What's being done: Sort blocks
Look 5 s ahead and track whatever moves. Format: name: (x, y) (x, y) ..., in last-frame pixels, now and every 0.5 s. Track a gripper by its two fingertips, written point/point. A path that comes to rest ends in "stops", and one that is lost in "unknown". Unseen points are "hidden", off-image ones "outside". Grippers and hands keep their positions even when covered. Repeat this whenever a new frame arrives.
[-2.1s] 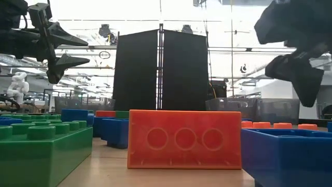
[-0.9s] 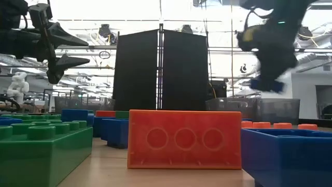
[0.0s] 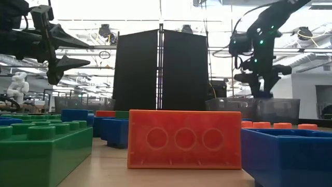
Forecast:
red block: hidden hidden hidden hidden hidden (268, 76) (245, 81) hidden hidden hidden hidden
robot's left gripper: (88, 64)/(87, 49) (88, 64)/(87, 48) (88, 64)/(87, 48) (88, 64)/(87, 48) (88, 64)/(87, 48) (88, 64)/(87, 49) (88, 65)/(87, 50) (88, 65)/(87, 50) (81, 69)/(77, 52) (93, 52)/(92, 38) (93, 53)/(92, 38)
robot's right gripper: (256, 99)/(265, 97) (236, 77)/(247, 82) (263, 65)/(271, 77) outside outside (286, 101)/(290, 102) (232, 76)/(236, 77) (223, 101)/(232, 102) (216, 67)/(224, 71) (199, 76)/(200, 80) (200, 91)/(188, 88)

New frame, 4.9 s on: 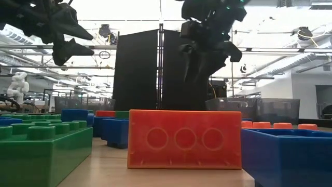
green block: hidden hidden hidden hidden (139, 65) (105, 53) (104, 58) (111, 41) (108, 32) (105, 27) (103, 25)
robot's left gripper: (93, 53)/(92, 38) (90, 58)/(90, 44) (89, 60)/(89, 46) (88, 62)/(88, 49) (89, 62)/(89, 49) (88, 63)/(88, 50) (89, 64)/(95, 57) (95, 43)/(100, 33) (100, 42)/(102, 32) (108, 39)/(108, 28) (111, 36)/(111, 32)
robot's right gripper: (196, 86)/(186, 84) (207, 107)/(190, 104) (208, 131)/(190, 128) (197, 127)/(192, 125) (131, 56)/(133, 56) (98, 48)/(100, 50) (98, 54)/(99, 57) (107, 37)/(108, 39) (102, 25)/(103, 28) (97, 21)/(98, 24) (97, 20)/(98, 24)

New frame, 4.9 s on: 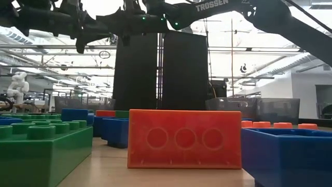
green block: (103, 25) (97, 40) hidden hidden hidden hidden hidden hidden hidden hidden hidden
green block: hidden hidden hidden hidden hidden hidden hidden hidden (116, 38) (122, 13) (123, 6)
robot's left gripper: (111, 35)/(111, 31) (110, 40)/(111, 36) (88, 74)/(91, 73) (82, 92)/(90, 92) (100, 82)/(110, 78) (104, 52)/(112, 45) (95, 50)/(102, 43) (95, 51)/(102, 44) (101, 44)/(106, 36) (113, 4)/outside (112, 1)/outside
robot's right gripper: (97, 20)/(98, 23) (105, 20)/(108, 31) (122, 15)/(124, 26) (132, 4)/(134, 16) (152, 19)/(152, 29) (112, 76)/(123, 79) (102, 108)/(116, 108) (110, 126)/(119, 125) (108, 62)/(114, 65) (120, 15)/(124, 18) (121, 3)/(126, 7)

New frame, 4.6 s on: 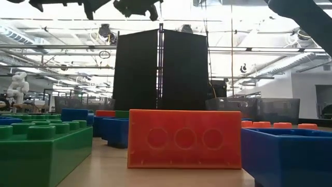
green block: (123, 7) (123, 6) (123, 4) (123, 3) (122, 9) (123, 12) (119, 27) (107, 63) (98, 88) hidden hidden
robot's left gripper: outside (112, 3)/outside (118, 5)/outside (121, 10)/outside (124, 15)/(125, 2) (124, 15)/(124, 9) (122, 21)/(124, 16) (101, 65)/(106, 64) (99, 89)/(103, 89) (95, 92)/(104, 92) (107, 41)/(114, 31)
robot's right gripper: (117, 7)/(121, 11) (123, 1)/(128, 4) (120, 0)/(124, 3) (119, 5)/(124, 7) (117, 12)/(121, 14) (120, 15)/(124, 16) (124, 23)/(137, 22) (139, 34)/(150, 30) (145, 35)/(154, 32) (145, 31)/(150, 37) (115, 68)/(129, 79)

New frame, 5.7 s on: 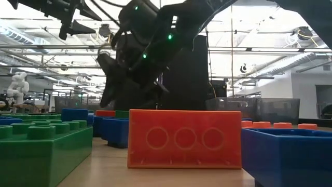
green block: hidden hidden (116, 23) (119, 17) (122, 7) (125, 4) (126, 5) (127, 8) (122, 6) stops
robot's left gripper: (96, 32)/(102, 21) (96, 33)/(102, 21) (101, 24)/(105, 11) outside (113, 4)/outside (120, 7)/outside (120, 11)/outside (120, 15)/outside (120, 19)/(121, 3) (121, 17)/(121, 3) (121, 13)/(121, 7)
robot's right gripper: (101, 106)/(124, 112) (115, 129)/(127, 129) (98, 53)/(105, 55) (113, 11)/(119, 14) (116, 3)/(122, 5) (121, 7)/(126, 9) (122, 8)/(128, 9) (123, 13)/(129, 13) (120, 11)/(125, 10) stops

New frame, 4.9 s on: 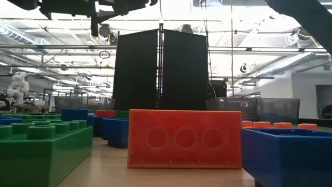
green block: (121, 7) (122, 8) (119, 23) (101, 78) hidden hidden hidden hidden hidden hidden hidden
green block: (46, 118) (46, 118) (46, 118) (46, 118) (46, 118) (46, 118) (46, 118) (46, 118) (46, 118) (81, 65) (108, 26)
robot's left gripper: (121, 13)/(121, 6) (121, 13)/(121, 9) (117, 27)/(118, 24) (98, 79)/(101, 79) (96, 96)/(102, 96) (98, 82)/(107, 79) (93, 53)/(102, 48) (92, 53)/(101, 48) (91, 55)/(100, 50) (97, 49)/(105, 41) (105, 12)/outside
robot's right gripper: (117, 11)/(122, 10) (117, 14)/(123, 12) (127, 32)/(136, 25) (134, 39)/(143, 34) (135, 43)/(143, 38) (117, 34)/(122, 44) (58, 89)/(79, 92) (51, 103)/(76, 106) (53, 128)/(72, 128) (80, 81)/(87, 83) (111, 3)/(117, 7)

